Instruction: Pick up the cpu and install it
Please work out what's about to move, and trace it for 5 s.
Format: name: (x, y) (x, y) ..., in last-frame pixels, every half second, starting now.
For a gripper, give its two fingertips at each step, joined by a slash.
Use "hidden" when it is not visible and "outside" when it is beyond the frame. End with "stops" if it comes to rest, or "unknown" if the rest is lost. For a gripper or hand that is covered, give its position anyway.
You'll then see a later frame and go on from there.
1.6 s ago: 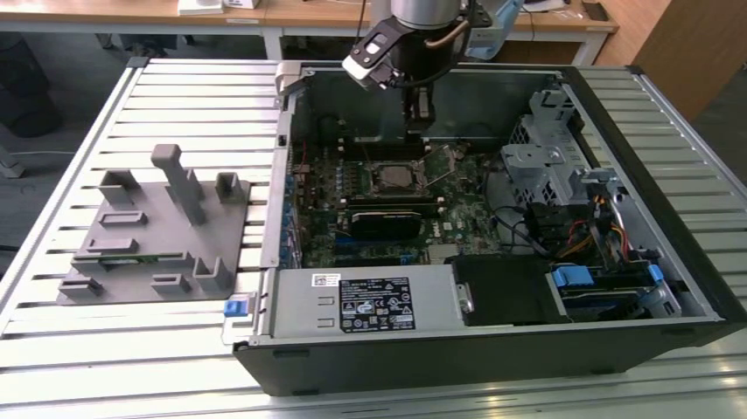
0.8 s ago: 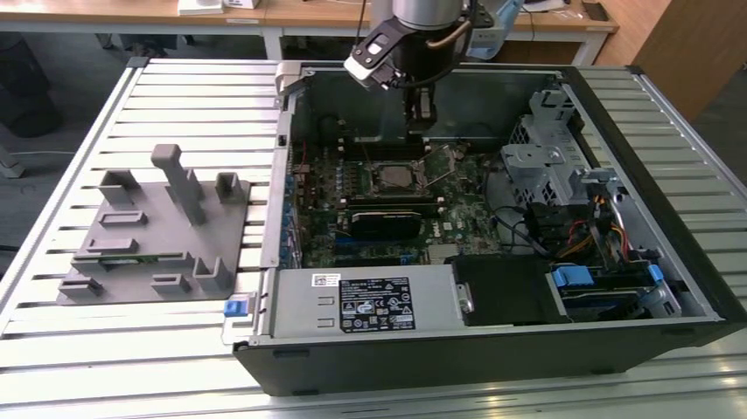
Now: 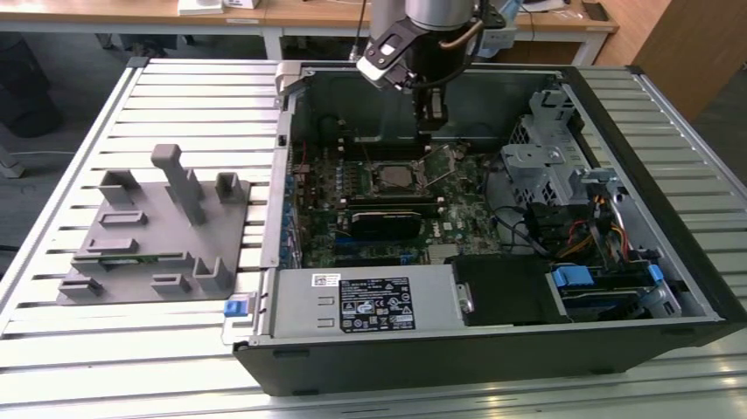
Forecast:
gripper: (422, 147)/(422, 146) (427, 147)/(427, 146) (431, 148)/(431, 147) (433, 148)/(433, 147) (437, 148)/(437, 147) (440, 148)/(440, 147) (443, 148)/(443, 147) (446, 149)/(446, 148) (448, 150)/(448, 149) stops

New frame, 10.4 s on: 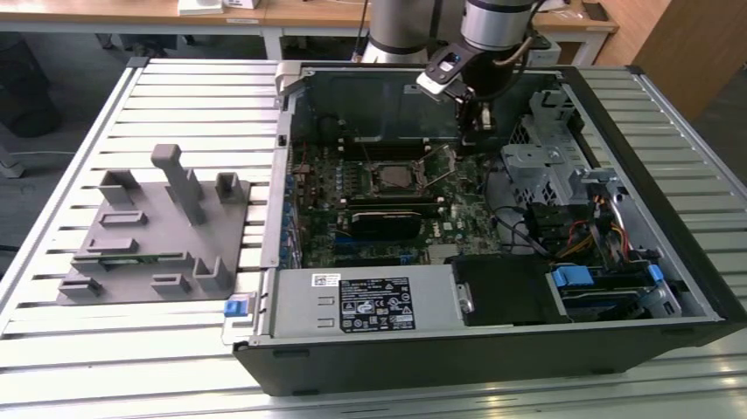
metal CPU socket retention plate: (438, 165) (438, 165) (437, 165) (435, 164) (428, 164) (420, 163) (411, 164) (400, 171) stops
gripper: (462, 158)/(462, 157) (461, 159)/(461, 158) (459, 158)/(458, 157) (455, 155)/(454, 155) (445, 156)/(445, 155) (435, 156)/(435, 155) (427, 158)/(427, 157) (418, 160)/(418, 159) (406, 163)/(406, 162) (394, 165)/(394, 164) (386, 166)/(386, 166)

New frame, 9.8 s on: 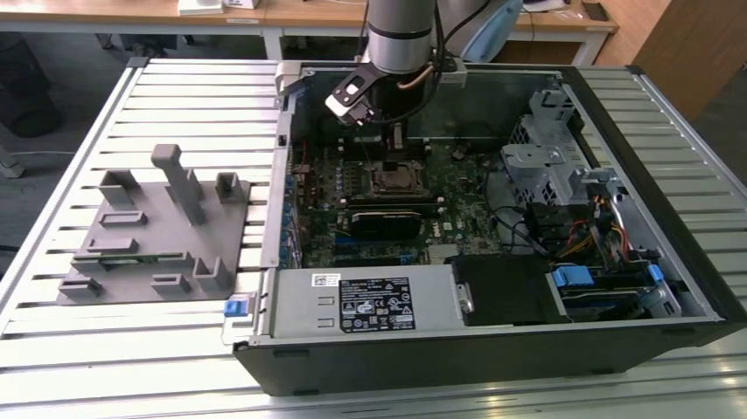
gripper: (389, 173)/(389, 172) (392, 173)/(392, 172) (394, 173)/(394, 172) (394, 172)/(394, 171) (395, 166)/(395, 165) (396, 156)/(396, 155) (398, 146)/(398, 145) stops

